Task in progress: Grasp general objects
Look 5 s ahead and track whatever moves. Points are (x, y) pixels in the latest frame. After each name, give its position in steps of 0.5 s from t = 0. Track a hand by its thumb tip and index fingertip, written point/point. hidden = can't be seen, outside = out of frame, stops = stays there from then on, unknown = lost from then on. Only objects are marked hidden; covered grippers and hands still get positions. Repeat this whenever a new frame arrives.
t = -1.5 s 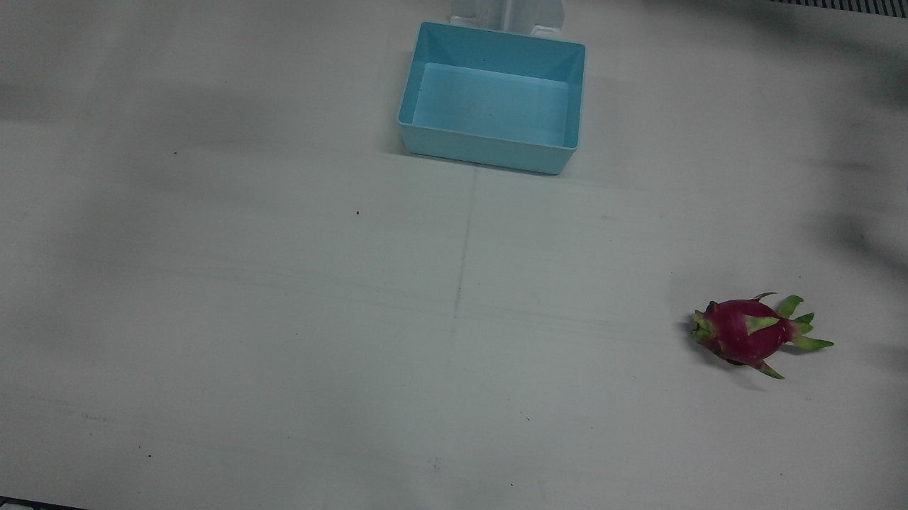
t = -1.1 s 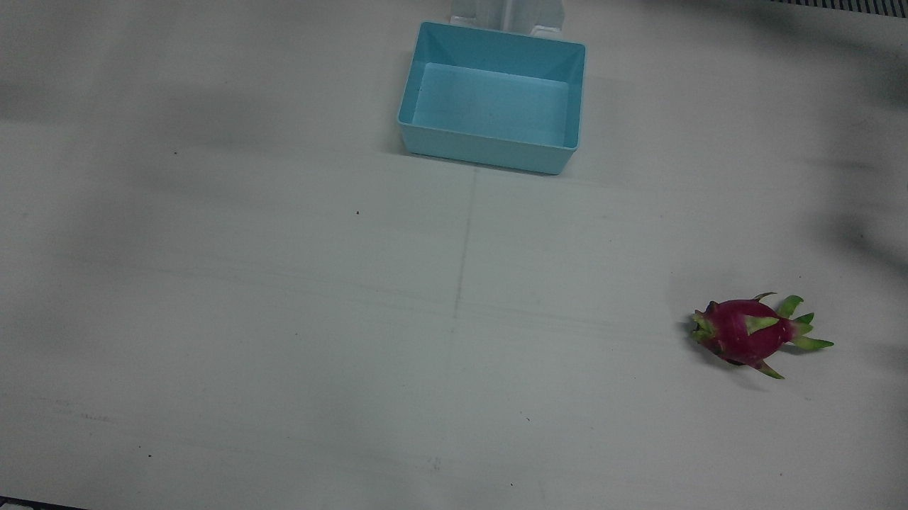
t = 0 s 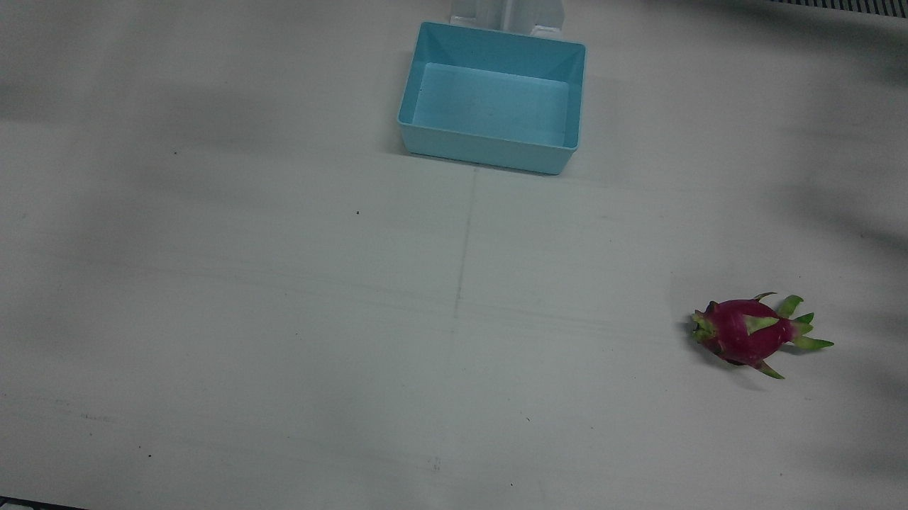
white five-fingered robot hand: outside outside (907, 317)/(878, 377) (874, 327)/(816, 347) (844, 329)/(788, 383) (814, 327)/(765, 385) (786, 323)/(744, 357) (764, 318)/(727, 338) (750, 311)/(715, 332) (740, 307)/(709, 323) (737, 305)/(715, 311)

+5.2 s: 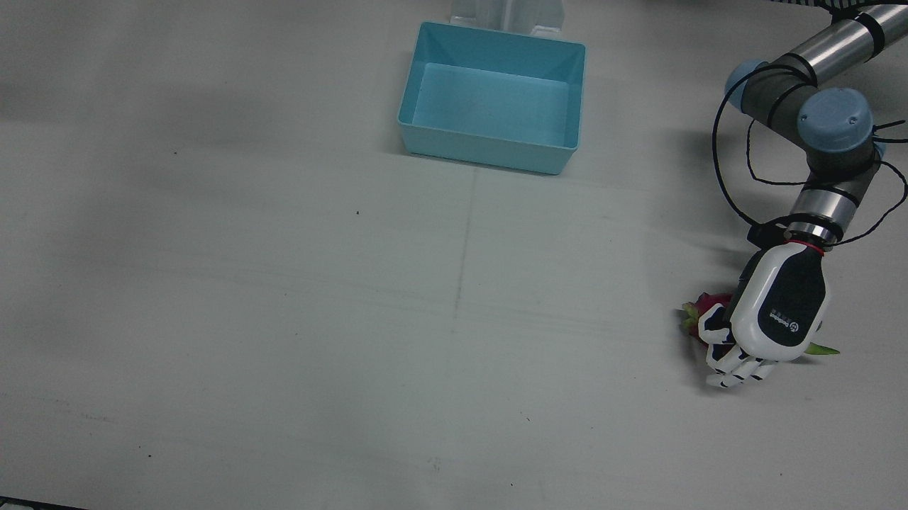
pink dragon fruit: (746, 329) (746, 326) (746, 321) (745, 296) (727, 262) (668, 192) (598, 114) (542, 52) (533, 48) (524, 45) (513, 51)
white five-fingered robot hand: (736, 305)/(717, 307) (736, 303)/(717, 305) (737, 298)/(718, 300) (739, 272)/(721, 271) (727, 233)/(706, 228) (663, 162)/(639, 154) (585, 83)/(560, 73) (521, 20)/(495, 9) (508, 19)/(480, 6) (495, 18)/(466, 3) (497, 36)/(470, 24)

